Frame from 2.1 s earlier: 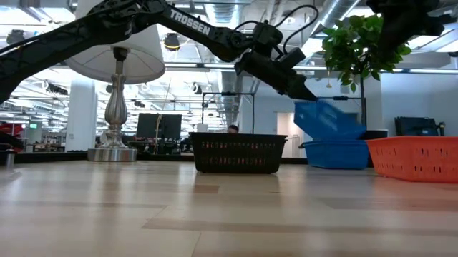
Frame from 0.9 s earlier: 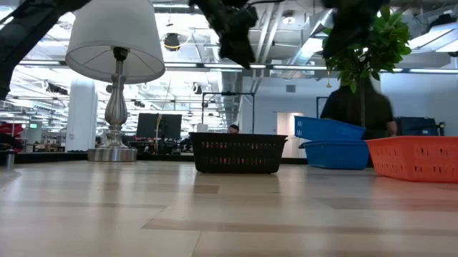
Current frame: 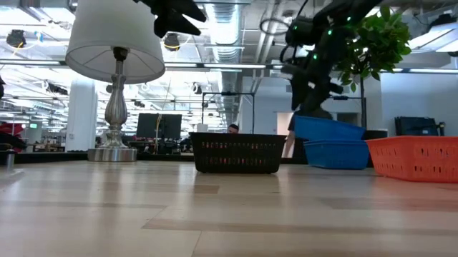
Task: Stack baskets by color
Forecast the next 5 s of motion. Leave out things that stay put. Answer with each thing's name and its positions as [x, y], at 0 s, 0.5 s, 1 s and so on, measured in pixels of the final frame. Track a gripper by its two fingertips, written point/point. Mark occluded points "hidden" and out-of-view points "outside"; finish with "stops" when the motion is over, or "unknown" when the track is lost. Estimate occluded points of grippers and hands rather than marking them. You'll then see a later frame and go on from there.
blue plastic basket: [329, 131] [329, 131] [330, 128] [333, 135] [337, 141] [334, 150] [334, 150] [334, 150] [335, 150] [338, 150] [339, 150]
robot's left gripper: [201, 34]/[205, 23] [198, 33]/[202, 21] [198, 29]/[202, 16] [197, 28]/[199, 15] [193, 32]/[193, 20] [192, 33]/[194, 20] [191, 35]/[195, 22] [200, 40]/[204, 24] [206, 40]/[213, 22] [210, 32]/[214, 14] [193, 54]/[193, 37]
robot's right gripper: [290, 108]/[304, 112] [300, 124]/[312, 126] [308, 120]/[309, 120] [321, 116]/[322, 116] [314, 134]/[316, 134] [305, 136]/[317, 135] [279, 104]/[291, 107] [288, 128]/[289, 128] [294, 141]/[294, 141] [292, 137]/[292, 137] [283, 86]/[283, 87]

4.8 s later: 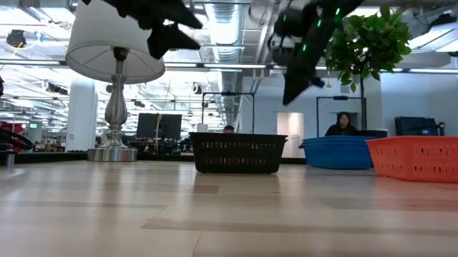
black plastic basket: hidden hidden hidden hidden hidden hidden [61, 41] [214, 49] [241, 86] [234, 112] [236, 135]
robot's left gripper: [202, 44]/[204, 27] [190, 57]/[189, 40] [90, 61]/[55, 23] outside outside outside outside [204, 43]/[204, 43] [249, 83]/[249, 83] [244, 93]/[244, 93] [243, 94]/[243, 93]
robot's right gripper: [283, 109]/[284, 109] [293, 61]/[293, 61] [321, 52]/[321, 53] [319, 60]/[319, 62] [320, 62]/[319, 64] [324, 66]/[323, 67] [323, 65]/[322, 67] [327, 67]/[327, 68] [353, 84]/[353, 85] stops

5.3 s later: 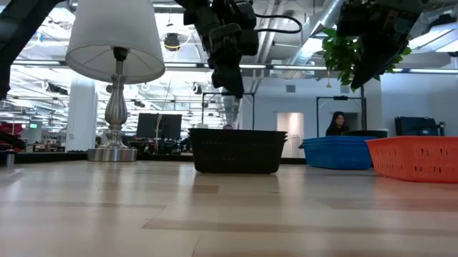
red-orange plastic basket: [424, 158] [424, 158] [424, 158] [424, 158] [424, 158] [422, 158] [420, 153] [419, 143] [420, 151] [422, 158] [422, 158]
robot's left gripper: [241, 96]/[241, 93] [229, 88]/[230, 83] [193, 69]/[193, 64] [179, 83]/[179, 77] [170, 99]/[171, 90] [162, 106]/[159, 95] [153, 96]/[149, 84] [147, 104]/[144, 90] [146, 105]/[145, 93] [146, 106]/[146, 93] [140, 111]/[141, 97]
robot's right gripper: [353, 86]/[353, 87] [356, 87]/[355, 88] [371, 82]/[369, 86] [416, 105]/[406, 110] [426, 108]/[417, 116] [428, 138]/[422, 141] [399, 126]/[392, 127] [403, 153]/[393, 153] [393, 131]/[384, 132] [400, 151]/[391, 151] [397, 148]/[396, 149]

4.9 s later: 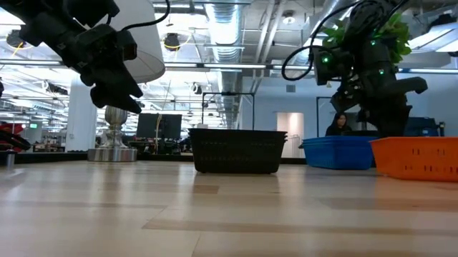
red-orange plastic basket: [424, 158] [342, 120] [257, 85] [238, 102] [235, 108] [238, 120] [239, 124] [239, 124] [239, 124] [239, 127] [239, 130]
robot's left gripper: [140, 111]/[141, 97] [140, 111]/[138, 99] [164, 83]/[166, 67] [163, 85]/[169, 66] [163, 85]/[170, 67] [163, 85]/[170, 66] [162, 86]/[170, 67] [161, 87]/[169, 69] [161, 87]/[169, 70] stops
robot's right gripper: [398, 151]/[396, 151] [337, 83]/[337, 83] [253, 67]/[253, 67] [235, 83]/[235, 83] [233, 94]/[233, 94] [233, 105]/[233, 105] [232, 103]/[230, 105] [236, 102]/[235, 105] [237, 119]/[236, 121] [238, 122]/[238, 122] [234, 120]/[234, 120]

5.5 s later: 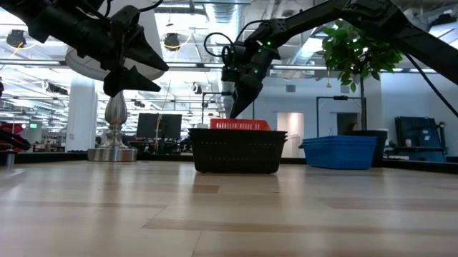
robot's left gripper: [160, 89]/[167, 71] [160, 89]/[168, 70] [162, 87]/[169, 67] [162, 85]/[168, 65] [184, 25]/[184, 2] [149, 20]/outside [145, 52]/[144, 30] [128, 59]/[128, 38] [124, 61]/[123, 41] [126, 69]/[124, 54] [128, 71]/[127, 66]
robot's right gripper: [234, 117]/[232, 119] [234, 125]/[233, 127] [235, 132]/[235, 132] [238, 121]/[238, 126] [262, 60]/[262, 77] [306, 34]/[307, 48] [331, 51]/[331, 52] [338, 70]/[338, 70] [336, 85]/[336, 85] [345, 78]/[345, 78] [352, 75]/[352, 75]

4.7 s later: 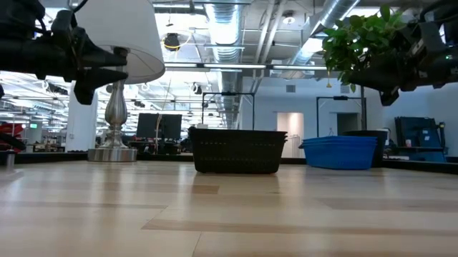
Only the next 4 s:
robot's left gripper: [127, 76]/[126, 65] [126, 67]/[126, 66] stops

